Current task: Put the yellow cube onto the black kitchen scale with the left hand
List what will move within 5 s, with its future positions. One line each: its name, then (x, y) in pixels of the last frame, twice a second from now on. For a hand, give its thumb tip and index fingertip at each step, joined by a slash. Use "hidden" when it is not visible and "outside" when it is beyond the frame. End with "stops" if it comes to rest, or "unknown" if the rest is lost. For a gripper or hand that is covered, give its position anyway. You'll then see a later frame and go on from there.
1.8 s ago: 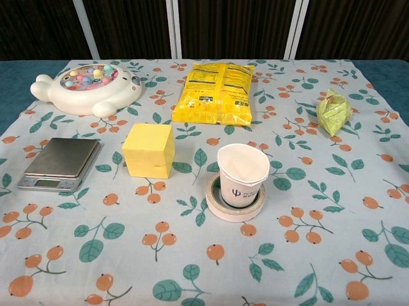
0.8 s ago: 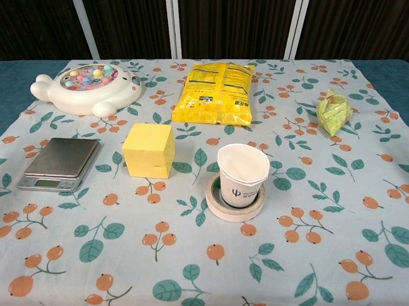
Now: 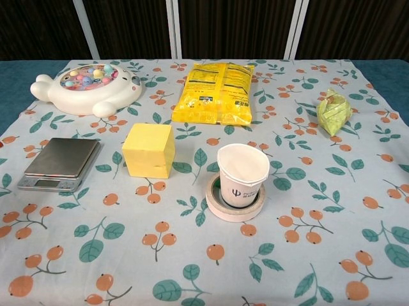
robot hand with orange fingertips: (0, 172)/(3, 145) (0, 191)/(19, 173) (0, 198)/(21, 182) (0, 197)/(21, 181) (0, 196)/(22, 180) (0, 196)/(25, 180) (0, 195)/(28, 180) (0, 195)/(31, 179) (0, 196)/(32, 180) (0, 195)/(31, 179) (0, 193)/(28, 169)

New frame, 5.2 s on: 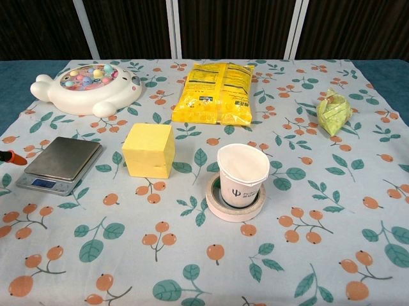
yellow cube: (149, 150) (149, 150) (149, 150) (149, 150) (149, 144) (103, 117) (56, 128) (60, 140) (53, 140) (50, 140) (49, 142)
robot hand with orange fingertips: (0, 191)/(26, 163) (24, 163)/(70, 85) (90, 159)/(129, 92) (126, 161)/(158, 115) (133, 155)/(161, 117) (85, 129)/(116, 89) (37, 140)/(69, 101) (42, 150)/(73, 113) (35, 151)/(66, 114) (31, 150)/(63, 113) (24, 159)/(64, 110)

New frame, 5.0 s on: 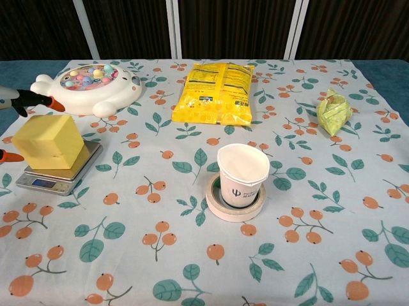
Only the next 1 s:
robot hand with orange fingertips: (24, 159)/(64, 110) (0, 83)/(13, 28) outside

